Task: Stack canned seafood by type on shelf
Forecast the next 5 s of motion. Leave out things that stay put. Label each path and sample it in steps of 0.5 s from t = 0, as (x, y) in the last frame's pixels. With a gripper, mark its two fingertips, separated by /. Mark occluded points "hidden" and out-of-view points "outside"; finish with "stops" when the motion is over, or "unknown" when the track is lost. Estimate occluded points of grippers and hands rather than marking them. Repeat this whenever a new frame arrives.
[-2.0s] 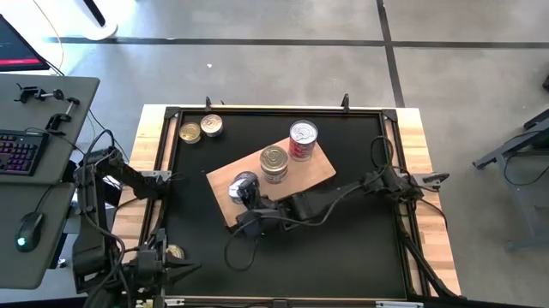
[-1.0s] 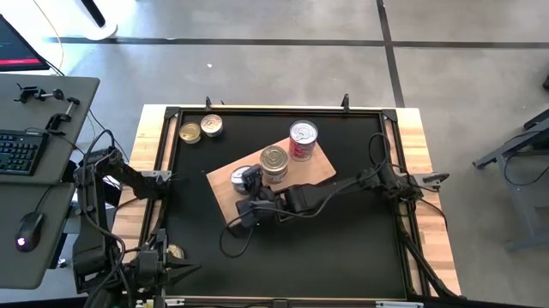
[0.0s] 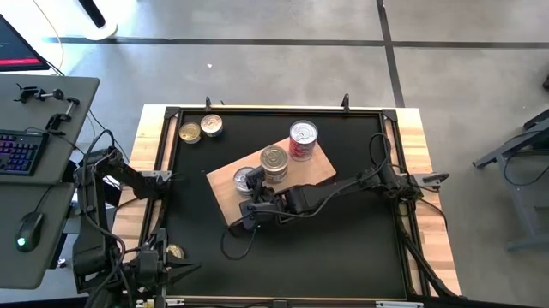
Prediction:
flat gold can with green label: (172, 256) (172, 256) (172, 256) (172, 256) (172, 256) hidden hidden (198, 270) (224, 278) (259, 279) (283, 262)
left gripper: (202, 264)/(202, 266) (202, 264)/(202, 266) (202, 272)/(202, 275) (191, 263)/(182, 271) (181, 255)/(166, 268) (182, 252)/(168, 267) (187, 253)/(174, 270) (199, 259)/(187, 278) (229, 267)/(218, 288) (262, 267)/(254, 290) (285, 250)/(280, 274)
right gripper: (245, 181)/(261, 173) (246, 181)/(262, 172) (253, 190)/(270, 184) (274, 218)/(294, 212) (296, 243)/(318, 237) (324, 263)/(345, 256) (341, 273)/(361, 263) (340, 269)/(361, 250) (339, 265)/(361, 244) (337, 265)/(356, 242) (336, 268)/(346, 241)

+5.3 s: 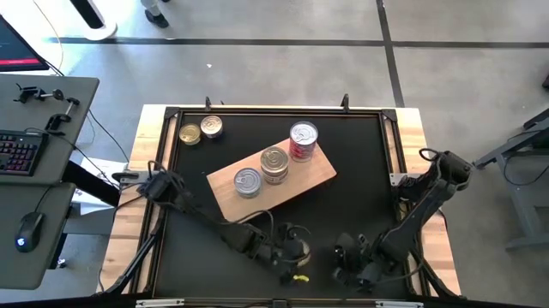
flat gold can with green label: (297, 252) (297, 252) (298, 253) (297, 254) (295, 258) (299, 251) (305, 242) (311, 235) hidden hidden hidden
left gripper: (299, 240)/(295, 264) (299, 240)/(295, 265) (298, 241)/(295, 266) (298, 242)/(294, 267) (296, 246)/(292, 270) (298, 242)/(294, 268) (294, 240)/(290, 268) (281, 238)/(277, 267) (245, 234)/(238, 264) (229, 241)/(216, 269) (233, 243)/(220, 269)
right gripper: (335, 270)/(341, 240) (323, 268)/(329, 235) (314, 264)/(321, 235) (310, 264)/(316, 236) (306, 265)/(309, 239) (302, 261)/(303, 238) (303, 253)/(307, 231) (303, 245)/(312, 224) (298, 242)/(310, 222) (296, 245)/(309, 225) (293, 246)/(305, 227)

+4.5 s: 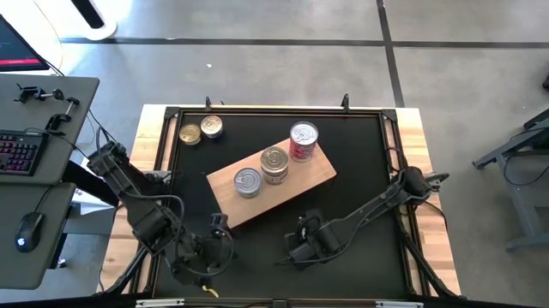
short silver can: (247, 181) (247, 181) (247, 181) (247, 181) (247, 181) (248, 181) (249, 178) (251, 172) stops
flat gold can with green label: hidden hidden (293, 220) (251, 214) (233, 204) (234, 192) (238, 193) (242, 187) (235, 209) (235, 211) (241, 204)
left gripper: (229, 241)/(216, 269) (233, 243)/(220, 269) (234, 235)/(232, 246) (218, 244)/(217, 248) (216, 243)/(216, 246) (218, 240)/(218, 243) stops
right gripper: (296, 245)/(309, 225) (293, 246)/(305, 227) (291, 232)/(303, 212) (252, 226)/(263, 206) (235, 214)/(245, 197) (235, 202)/(246, 187) (238, 203)/(250, 187) (242, 198)/(253, 182) (237, 217)/(246, 201) (235, 222)/(245, 204) (242, 216)/(250, 195)

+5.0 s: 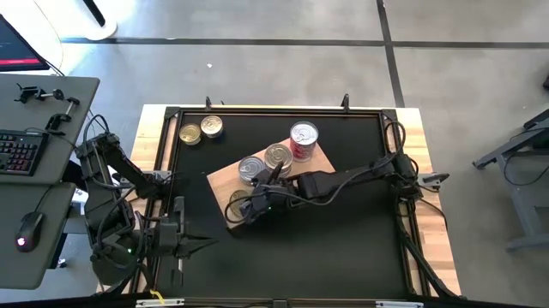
left gripper: (219, 240)/(219, 241) (219, 234)/(219, 237) (218, 229)/(218, 232) (215, 227)/(215, 229) (218, 225)/(218, 228) (218, 224)/(218, 226) (217, 212)/(217, 215) (213, 160)/(213, 164) (210, 127)/(216, 135) (210, 119)/(220, 131) (209, 118)/(222, 132)
right gripper: (242, 216)/(250, 195) (244, 219)/(250, 197) (251, 229)/(258, 202) (256, 225)/(258, 216) (249, 217)/(252, 211) (245, 210)/(247, 206) (245, 206)/(247, 202) (277, 193)/(278, 189) (303, 170)/(302, 167) (311, 160)/(310, 157) (313, 160)/(313, 157)

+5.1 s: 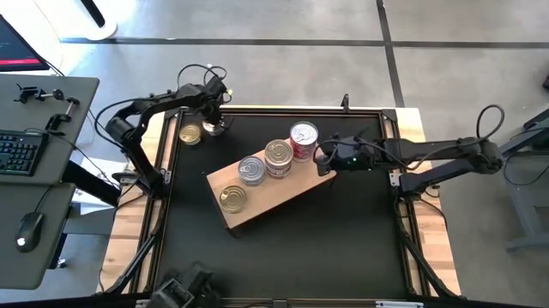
small can with pale gold lid: (214, 125) (232, 121) (250, 123) (268, 127) (269, 128) (271, 129) (272, 130) (272, 130) (272, 130) (277, 129) (300, 128)
left gripper: (208, 118)/(222, 132) (226, 114)/(239, 127) (246, 116)/(258, 131) (266, 118)/(272, 138) (255, 122)/(259, 135) (245, 125)/(246, 132) (237, 128)/(237, 131) (234, 130)/(234, 133) (232, 132)/(232, 134) stops
right gripper: (313, 160)/(313, 157) (315, 157)/(315, 154) (329, 144)/(329, 141) (329, 138)/(329, 135) (322, 120)/(322, 117) (316, 102)/(316, 98) (306, 96)/(308, 93) (289, 108)/(298, 108) (273, 121)/(288, 122) (270, 124)/(289, 127) (290, 125)/(310, 128)

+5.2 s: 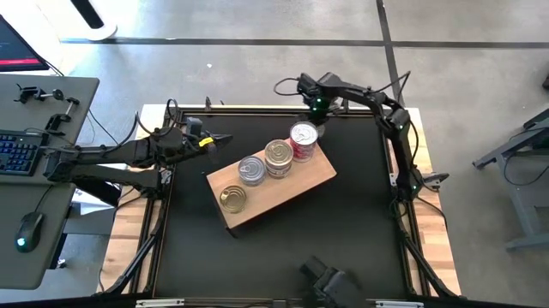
flat gold can with green label: (232, 199) (232, 199) (232, 199) (231, 200) (222, 202) stops
small can with pale gold lid: (314, 127) (345, 140) (355, 169) (356, 195) (353, 219) (354, 238) (324, 261) (283, 263) stops
tall can with gold lid: (278, 158) (278, 158) (278, 158) (277, 160) (272, 168) stops
tall red can: (302, 141) (302, 141) (302, 141) (302, 143) (300, 152) stops
wooden shelf: (271, 179) (271, 179) (271, 179) (270, 180) (265, 186) stops
left gripper: (233, 134)/(233, 137) (233, 134)/(233, 137) (233, 132)/(233, 134) (237, 135)/(237, 137) (242, 149)/(242, 151) (253, 188)/(253, 191) (251, 241)/(247, 247) (258, 255)/(252, 268) (271, 253)/(266, 272) (271, 254)/(266, 275) (276, 252)/(272, 275)
right gripper: (304, 124)/(324, 127) (334, 139)/(355, 137) (347, 173)/(362, 160) (349, 201)/(359, 185) (349, 227)/(353, 208) (356, 248)/(351, 227) (331, 270)/(323, 249) (294, 273)/(289, 251) (305, 271)/(302, 246) (300, 269)/(297, 242) (295, 269)/(293, 244)

